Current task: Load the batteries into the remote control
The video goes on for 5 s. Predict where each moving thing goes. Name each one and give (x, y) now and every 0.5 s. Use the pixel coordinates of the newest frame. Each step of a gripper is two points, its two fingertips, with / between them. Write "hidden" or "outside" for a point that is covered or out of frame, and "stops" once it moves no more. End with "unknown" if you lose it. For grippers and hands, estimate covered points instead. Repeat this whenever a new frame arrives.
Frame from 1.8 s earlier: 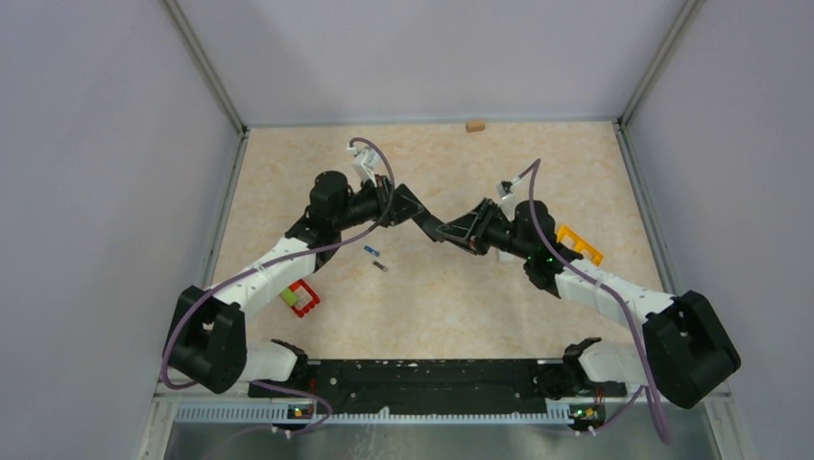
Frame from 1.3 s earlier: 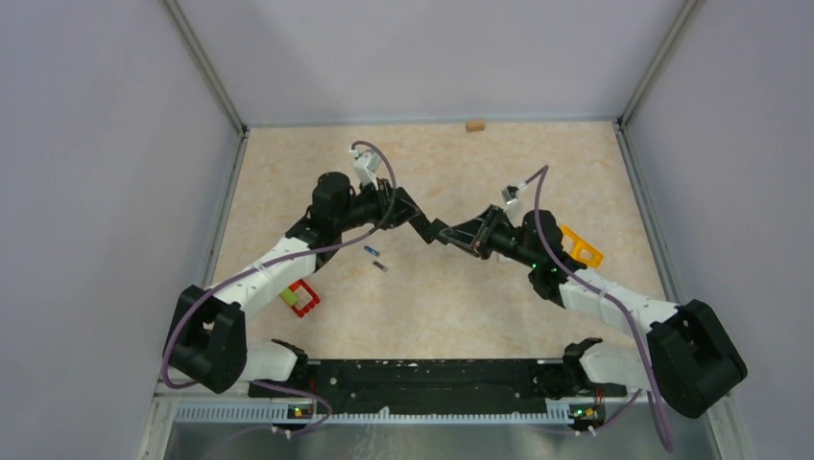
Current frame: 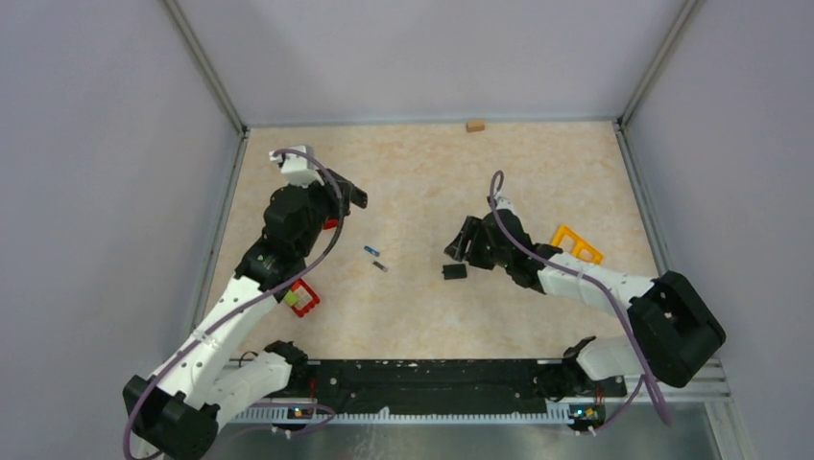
black remote control: (343, 187) (297, 193) (283, 196) (281, 196) (327, 196) (372, 199) (410, 212) stops
blue battery: (371, 250) (371, 250) hidden hidden hidden (419, 209) (423, 224) stops
robot's left gripper: (344, 183)/(349, 182) (294, 188)/(299, 186) (280, 192)/(285, 189) (278, 192)/(283, 189) (291, 189)/(295, 187) (381, 196)/(384, 196) (414, 205)/(416, 206) stops
robot's right gripper: (446, 250)/(463, 254) (373, 241)/(382, 236) (365, 254)/(373, 247) (371, 249)/(371, 249) (397, 230)/(398, 229) (424, 209)/(425, 208) (426, 225)/(426, 224) stops

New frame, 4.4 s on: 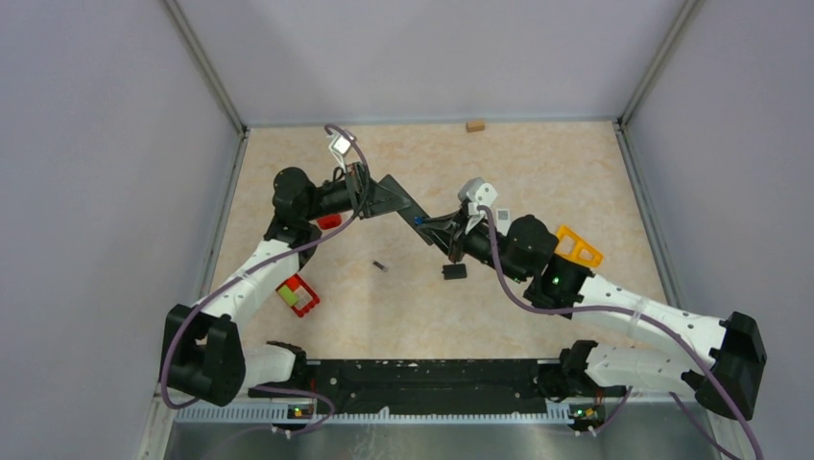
blue battery: (420, 221) (420, 223) (421, 225) (422, 227) (424, 226) (425, 224) (423, 224) (422, 227) (422, 227) (423, 227) (419, 240)
robot's right gripper: (420, 222)/(421, 221) (421, 225)/(422, 223) (420, 231)/(425, 224) (418, 231)/(430, 216) (428, 217)/(453, 211) (420, 214)/(441, 224) (412, 212)/(427, 225) (414, 213)/(422, 222) (416, 215)/(420, 221) (417, 209)/(429, 219) (434, 220)/(453, 219)

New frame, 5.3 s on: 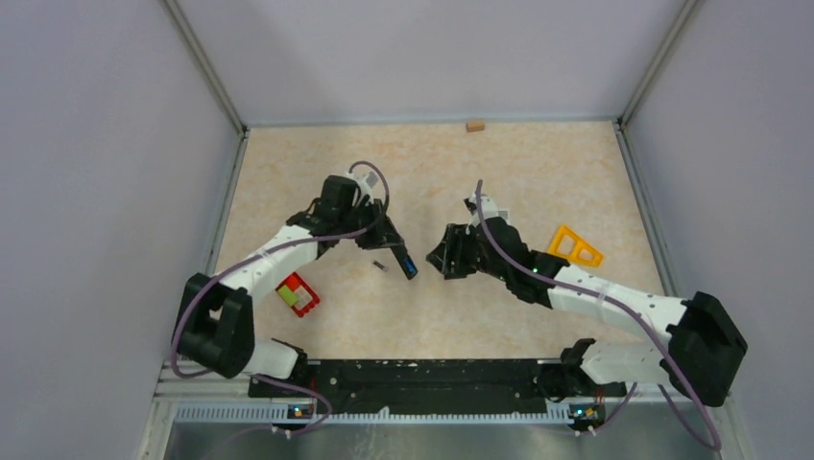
black remote control: (394, 247) (410, 250) (417, 251) (390, 221) hidden hidden hidden (415, 221) (418, 221) stops
blue battery: (410, 264) (419, 269) (428, 275) (431, 281) (429, 282) (429, 281) hidden (438, 222) (436, 228) (433, 235) (432, 239)
robot's left gripper: (399, 243)/(403, 242) (416, 251)/(420, 252) (415, 249)/(419, 250) (384, 215)/(389, 215) (341, 197)/(346, 196) (330, 196)/(335, 194) (349, 199)/(354, 198) (413, 214)/(416, 214) (428, 219)/(429, 219) (427, 216)/(428, 216) (425, 212)/(426, 212)
robot's right gripper: (429, 255)/(445, 253) (449, 278)/(462, 281) (450, 277)/(464, 282) (430, 279)/(445, 284) (422, 275)/(438, 282) (424, 276)/(431, 279) (441, 277)/(442, 277) (438, 227)/(439, 227) (433, 233)/(434, 232) (432, 241)/(433, 241) (431, 244)/(434, 240)

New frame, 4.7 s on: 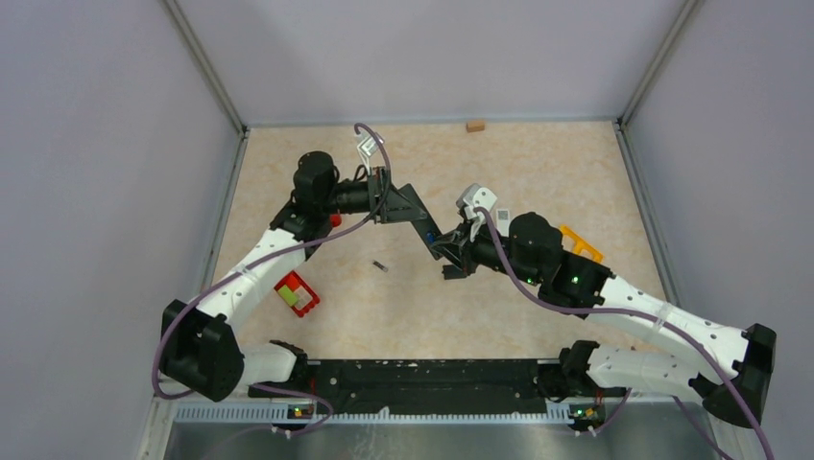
black remote control: (422, 221) (422, 221) (422, 219) (421, 213) (419, 203) stops
blue battery: (432, 238) (432, 240) (433, 239) (433, 231) (433, 220) (432, 219) hidden hidden hidden hidden hidden
robot's left gripper: (426, 213)/(426, 213) (425, 212)/(426, 212) (425, 212)/(426, 212) (421, 201)/(422, 201) stops
robot's right gripper: (432, 242)/(432, 241) (430, 245)/(435, 239) (432, 238)/(436, 233) (445, 220)/(468, 220) (432, 226)/(448, 238) (428, 217)/(443, 229) (422, 214)/(437, 225) (420, 216)/(433, 225) stops

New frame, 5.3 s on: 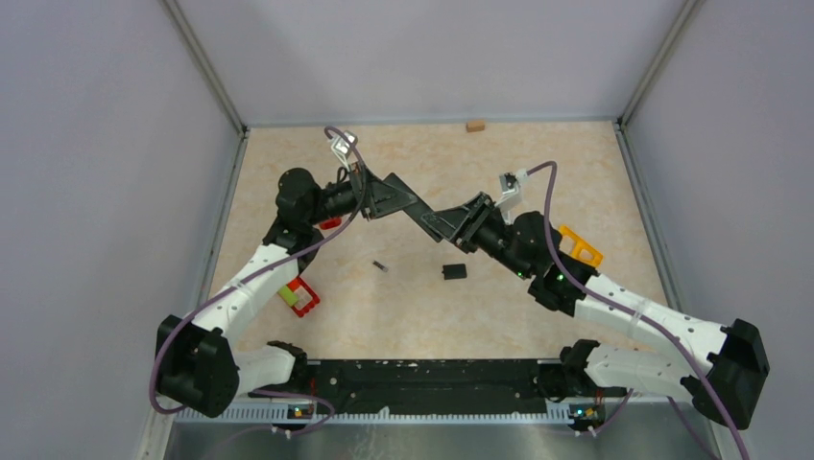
black remote control: (415, 207) (415, 206) (414, 209) (412, 216) (406, 254) (423, 254) (407, 246) (378, 224) (365, 214) (363, 211) (380, 219)
blue battery: hidden hidden (432, 227) (428, 234) (413, 273) (425, 276) (439, 296) (444, 304) (446, 307) (446, 308) hidden
robot's left gripper: (417, 198)/(417, 197) (416, 198)/(416, 197) (414, 199)/(415, 198) (412, 204)/(413, 203) (407, 251)/(411, 251) (422, 251)/(427, 253) (405, 242)/(410, 243) (372, 213)/(377, 213) (367, 209)/(372, 208) (359, 206)/(365, 205) (367, 212)/(372, 211)
robot's right gripper: (423, 215)/(429, 219) (423, 211)/(437, 219) (445, 221)/(456, 223) (442, 231)/(458, 231) (437, 266)/(452, 265) (455, 282)/(468, 285) (449, 289)/(461, 293) (439, 303)/(453, 310) (436, 303)/(447, 310) (444, 306)/(450, 311) (451, 306)/(452, 306)

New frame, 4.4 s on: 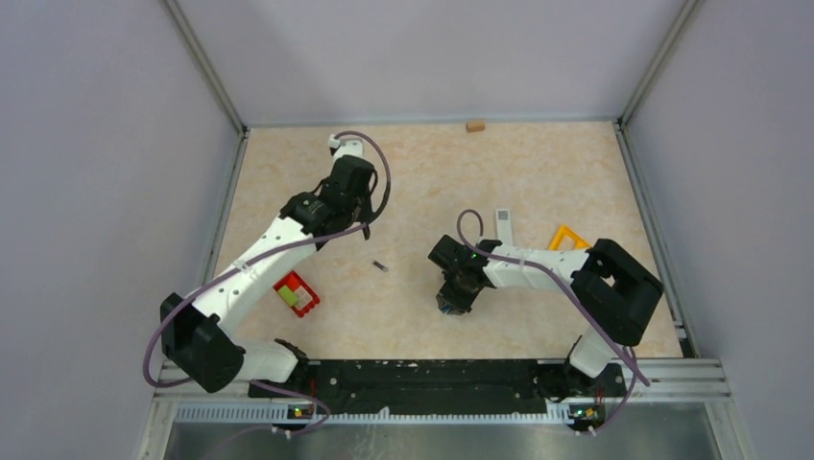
black remote control: (361, 210) (378, 218) (394, 225) (405, 224) (416, 224) (418, 224) (417, 224) (418, 222) (418, 220) stops
blue battery: (446, 308) hidden hidden hidden (429, 238) (428, 241) (427, 244) (427, 243) (426, 240) (431, 237) hidden
robot's left gripper: (360, 205)/(365, 205) (365, 211)/(370, 210) (399, 222)/(404, 222) (418, 218)/(420, 218) (422, 216)/(423, 216) (422, 217)/(422, 217) (421, 217)/(422, 218) (421, 215)/(422, 215) (421, 214)/(422, 214) (421, 207)/(422, 208) (421, 207)/(422, 207)
robot's right gripper: (443, 306)/(449, 310) (450, 307)/(451, 308) (457, 268)/(458, 268) (433, 240)/(433, 239) (429, 240)/(430, 239) (428, 246)/(429, 245) (426, 251)/(429, 247) (423, 256)/(431, 245) (426, 247)/(442, 232) (440, 236)/(459, 245) (420, 230)/(431, 243)

